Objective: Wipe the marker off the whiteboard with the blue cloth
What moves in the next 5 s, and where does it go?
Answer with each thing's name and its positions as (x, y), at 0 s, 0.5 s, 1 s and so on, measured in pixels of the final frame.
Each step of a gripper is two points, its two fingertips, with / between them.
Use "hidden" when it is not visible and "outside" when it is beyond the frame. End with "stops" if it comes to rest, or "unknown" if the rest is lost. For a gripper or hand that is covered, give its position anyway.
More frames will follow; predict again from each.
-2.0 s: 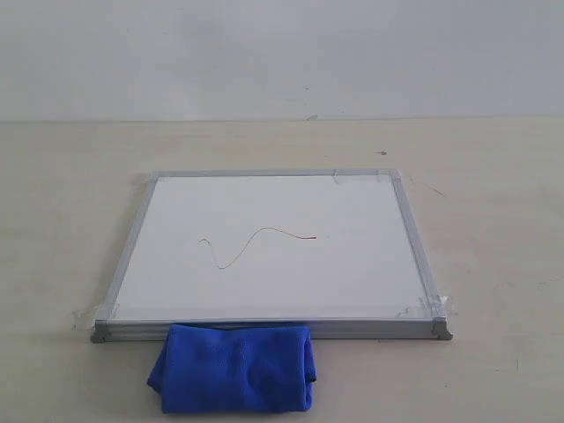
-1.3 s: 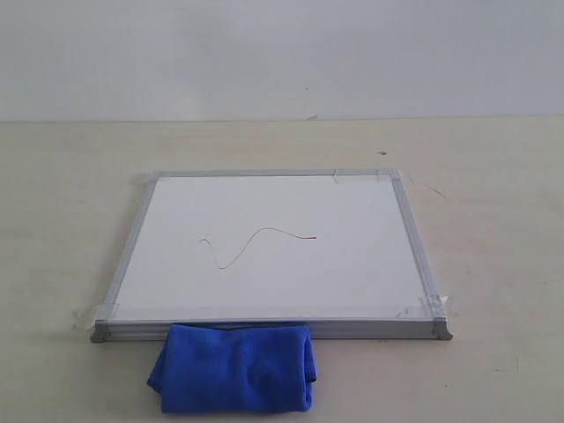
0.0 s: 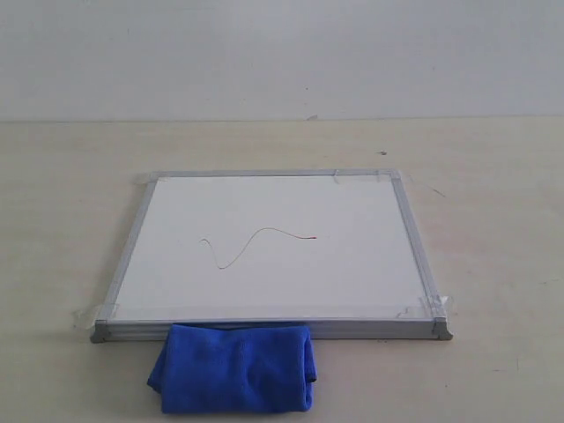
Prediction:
folded blue cloth: (234, 368) (234, 368) (234, 368) (234, 368) (234, 368) (234, 368) (234, 368) (234, 368) (235, 366) (224, 335) (165, 211)
robot's right gripper: outside outside (457, 57)/(457, 57) (336, 113)/(336, 113) (220, 253)/(220, 253) (184, 342)/(186, 318) (191, 390)/(199, 329) (207, 406)/(214, 349) (212, 394)/(220, 350) (228, 382)/(229, 374) (156, 187)/(160, 181)

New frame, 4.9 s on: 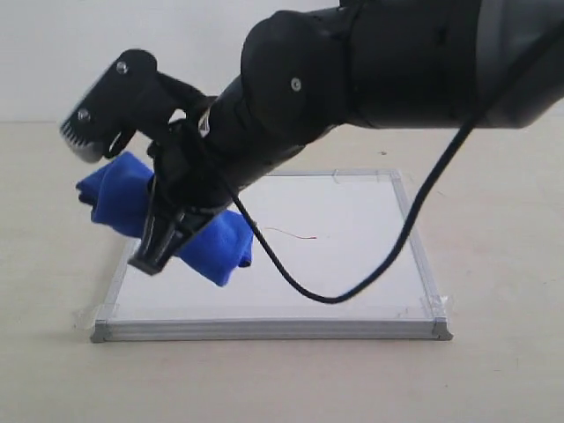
folded blue cloth: (166, 218) (172, 197) (220, 236) (208, 250) (256, 248) (298, 236) (316, 230) (323, 243) (347, 253) (362, 249) (377, 245)
robot's right gripper: (155, 213)/(160, 206) (145, 191)/(150, 188) (189, 242)/(194, 238) (177, 253)/(181, 249) (267, 233)/(271, 229) (218, 261)/(222, 257) (231, 260)/(235, 256) (281, 248)/(285, 244) (364, 233)/(368, 230) (247, 249)/(251, 246) (368, 228)/(372, 225)

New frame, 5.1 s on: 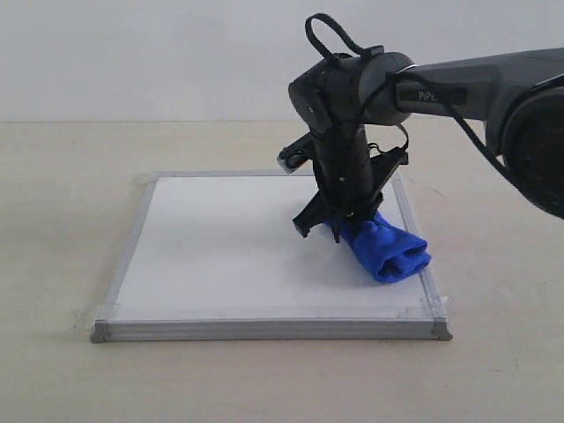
folded blue cloth: (380, 244) (295, 247) (311, 237) (302, 221) (479, 134) (487, 221) (460, 235) (455, 243) stops
robot's right gripper: (353, 237)/(357, 233) (272, 235)/(276, 232) (284, 237)/(289, 235) (268, 187)/(272, 186) (462, 110)/(468, 108) (473, 199)/(479, 199) (448, 212)/(454, 212) (426, 227)/(469, 224) (430, 208)/(478, 206) (452, 181)/(453, 181) (449, 232)/(450, 232)

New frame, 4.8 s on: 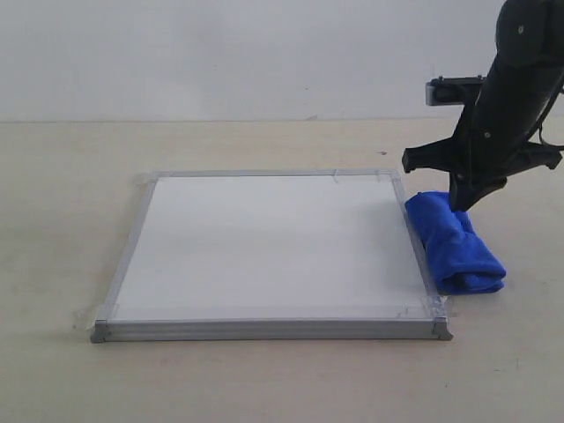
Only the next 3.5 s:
robot's right gripper: (454, 206)/(455, 206) (443, 221)/(443, 221) (554, 174)/(554, 174) outside outside outside outside outside

